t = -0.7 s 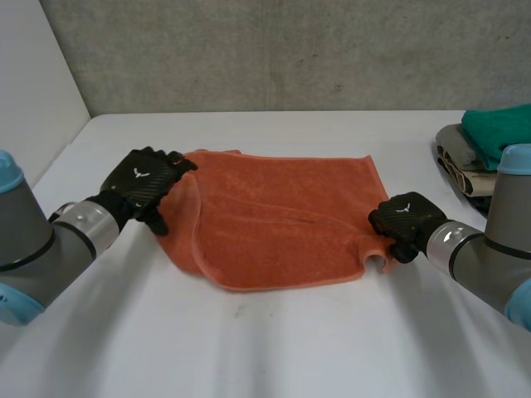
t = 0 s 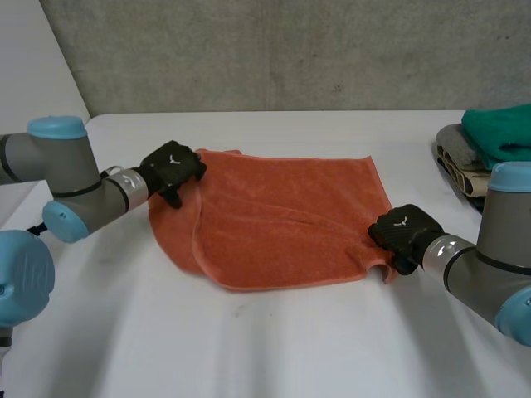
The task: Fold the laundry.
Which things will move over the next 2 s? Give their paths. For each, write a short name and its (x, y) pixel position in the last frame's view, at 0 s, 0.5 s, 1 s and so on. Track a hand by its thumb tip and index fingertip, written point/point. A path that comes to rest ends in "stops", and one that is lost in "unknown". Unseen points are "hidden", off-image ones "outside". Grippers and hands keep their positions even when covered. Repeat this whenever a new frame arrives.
orange towel: (270, 219) (274, 218) (269, 229) (249, 90) (265, 177)
left robot hand: (178, 206)/(200, 177) (110, 215)/(121, 199) (88, 205)/(100, 187) (66, 85)/(66, 66) (96, 214)/(101, 196)
right robot hand: (396, 263)/(381, 245) (438, 262)/(422, 246) (453, 225)/(434, 210) (455, 83)/(447, 63) (437, 202)/(423, 188)

